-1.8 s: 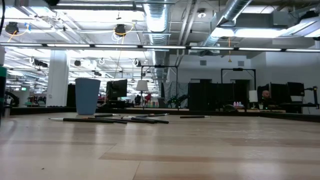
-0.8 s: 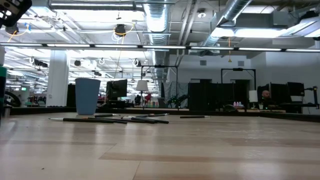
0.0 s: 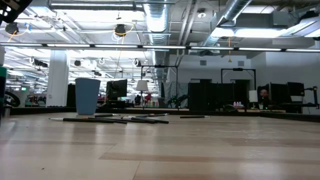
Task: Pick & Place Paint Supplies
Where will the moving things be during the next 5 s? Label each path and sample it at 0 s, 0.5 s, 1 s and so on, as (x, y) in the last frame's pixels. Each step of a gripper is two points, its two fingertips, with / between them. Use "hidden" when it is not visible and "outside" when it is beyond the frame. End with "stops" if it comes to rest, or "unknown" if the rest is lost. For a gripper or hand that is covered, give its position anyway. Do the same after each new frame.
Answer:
teal paint bottle: hidden hidden hidden hidden (1, 4) (59, 39) (119, 58) (171, 67) (189, 76) stops
robot's left gripper: outside outside outside outside outside outside (131, 7)/outside (188, 9)/outside (195, 29)/(196, 20) (194, 31)/(194, 13) (157, 16)/outside
robot's right gripper: outside outside outside outside outside outside outside outside outside outside outside/(218, 2)

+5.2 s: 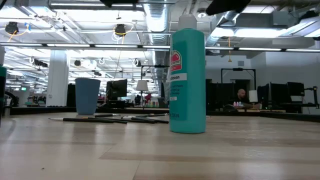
teal paint bottle: (187, 78) (187, 78) (187, 78) (188, 77) (191, 75) (213, 60) (266, 42) (283, 85) (267, 113) (264, 113) (272, 114)
robot's right gripper: outside/(207, 14) (198, 2)/(193, 18) (177, 15)/(172, 28) (182, 27)/(177, 36) (182, 30)/(180, 36) (201, 6)/(195, 14) outside outside (278, 31)/(269, 35) (259, 63)/(271, 64) (263, 90)/(278, 91)

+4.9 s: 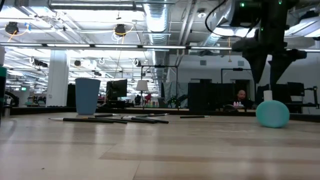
teal paint bottle: (273, 114) (268, 114) (260, 113) (265, 113) (269, 113) (277, 113) (271, 109) (271, 102) (282, 111) (285, 114) (286, 114)
robot's right gripper: (258, 85)/(272, 87) (262, 103)/(279, 105) (256, 107)/(272, 111) (246, 113)/(261, 116) (240, 113)/(254, 116) (248, 115)/(261, 117) (238, 106)/(249, 109) (239, 77)/(247, 83) (248, 70)/(252, 74) (243, 96)/(252, 95) (237, 109)/(246, 108)

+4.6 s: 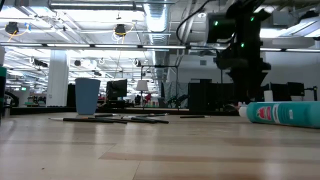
teal paint bottle: (286, 114) (286, 114) (287, 114) (294, 87) (301, 61) (310, 45) (313, 36) (308, 16) hidden hidden hidden
robot's right gripper: (242, 102)/(251, 100) (235, 111)/(243, 110) (243, 119)/(246, 118) (230, 90)/(234, 90) (251, 43)/(254, 46) (280, 39)/(283, 43) (294, 34)/(296, 39) outside/(277, 2) outside outside outside

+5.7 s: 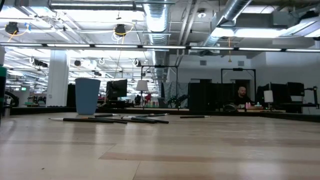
robot's left gripper: outside outside outside outside outside outside (13, 59)/outside (17, 62)/outside (16, 59)/outside (16, 58)/outside (22, 60)/outside

